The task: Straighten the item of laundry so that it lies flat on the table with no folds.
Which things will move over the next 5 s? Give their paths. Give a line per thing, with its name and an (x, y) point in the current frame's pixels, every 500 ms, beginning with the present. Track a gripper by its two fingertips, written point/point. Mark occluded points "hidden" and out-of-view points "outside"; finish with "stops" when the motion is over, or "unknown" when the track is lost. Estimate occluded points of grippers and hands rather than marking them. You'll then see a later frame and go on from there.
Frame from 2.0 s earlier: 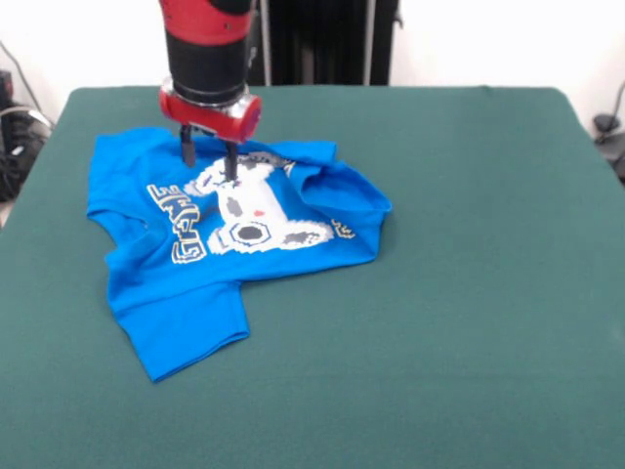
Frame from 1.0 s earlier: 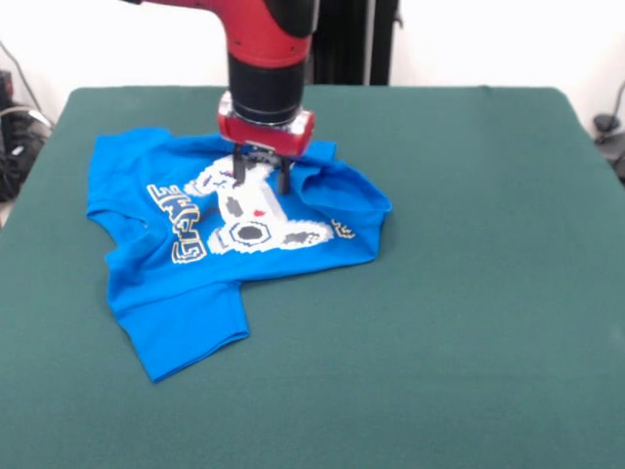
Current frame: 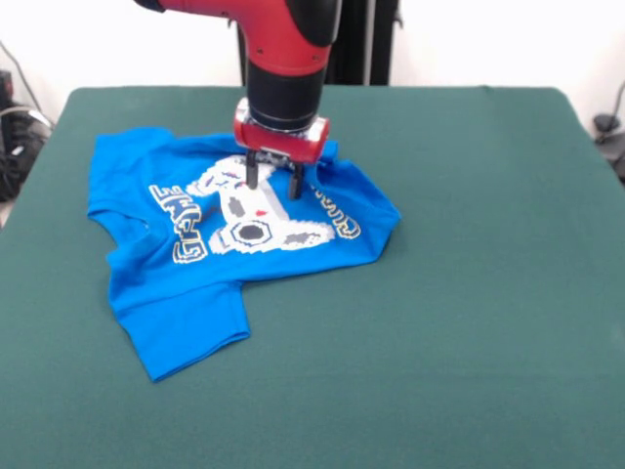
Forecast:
gripper: (284, 201)/(254, 191) (287, 202)/(257, 192) (301, 199)/(271, 189) (304, 197)/(273, 186) (315, 198)/(283, 188) (329, 200)/(297, 191) (346, 208)/(314, 198) (362, 216)/(331, 207) (361, 216)/(330, 207) (327, 196)/(296, 185) (242, 156)/(213, 143)

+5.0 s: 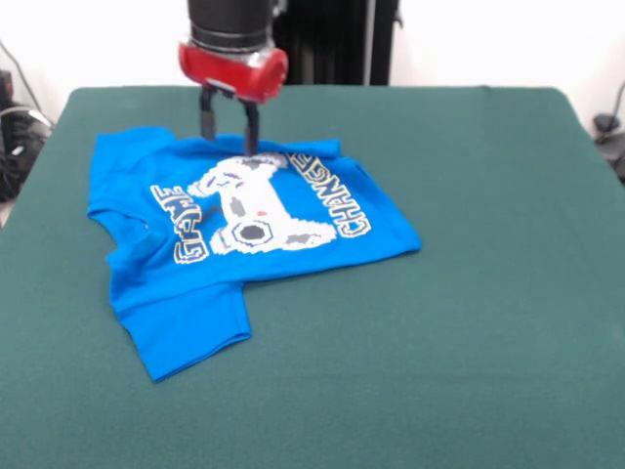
gripper: (242, 156)/(213, 143) (212, 142)/(182, 129) (218, 133)/(188, 121) (237, 141)/(208, 130) (257, 152)/(228, 142) (294, 166)/(264, 158) (306, 169)/(277, 162) (303, 169)/(273, 161) (296, 168)/(267, 160) (286, 157)/(256, 149) (242, 127)/(212, 115)

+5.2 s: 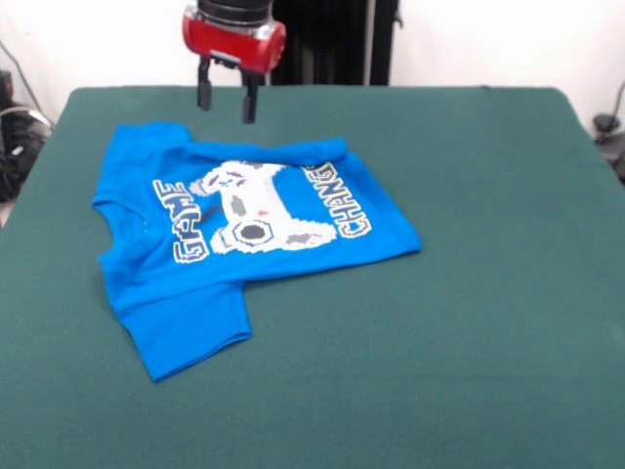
gripper: (242, 124)/(211, 112) (251, 126)/(220, 115) (268, 131)/(237, 120) (293, 141)/(262, 131) (306, 147)/(275, 138) (310, 153)/(279, 143) (312, 166)/(281, 156) (326, 176)/(296, 167) (333, 177)/(303, 169) (330, 183)/(300, 174) (322, 187)/(292, 178)

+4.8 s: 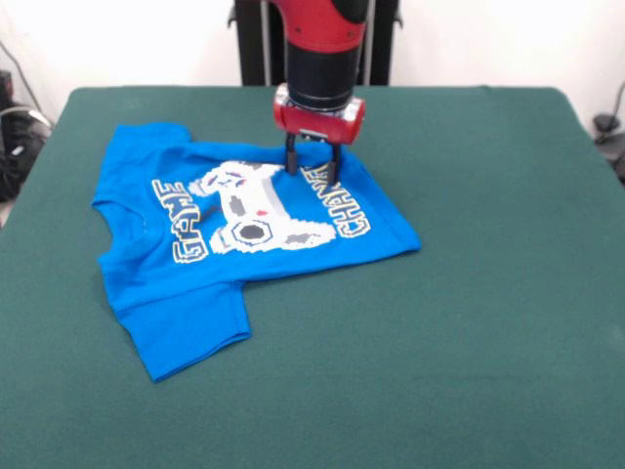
gripper: (323, 187)/(293, 178) (319, 183)/(290, 174) (312, 165)/(283, 157) (312, 164)/(283, 155) (315, 164)/(286, 156) (321, 168)/(292, 160) (319, 167)/(291, 158) (309, 154)/(280, 145) (299, 145)/(271, 137) (300, 145)/(272, 137) (292, 139)/(263, 129)

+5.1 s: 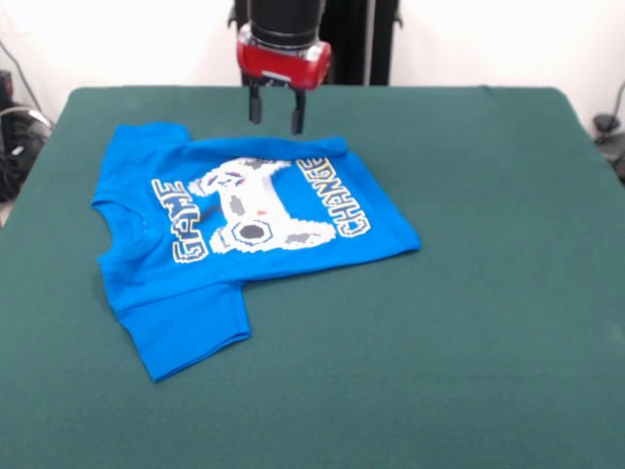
gripper: (290, 136)/(261, 127) (284, 133)/(255, 123) (286, 142)/(255, 132) (299, 154)/(268, 144) (319, 163)/(289, 154) (326, 176)/(297, 167) (325, 176)/(296, 168) (317, 168)/(288, 159) (310, 159)/(282, 150) stops

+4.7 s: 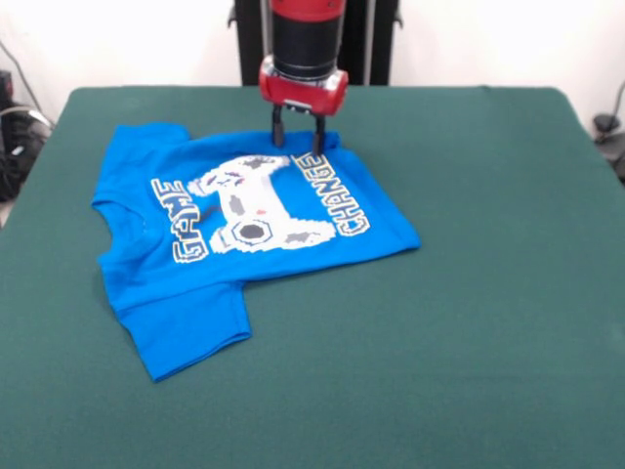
gripper: (310, 158)/(282, 150) (310, 151)/(282, 144) (304, 140)/(277, 133) (304, 141)/(277, 135) (304, 141)/(277, 135) (304, 140)/(277, 135) (300, 131)/(273, 126) (300, 84)/(275, 79) (293, 55)/(268, 48) (266, 45)/(241, 36) (244, 59)/(219, 51)

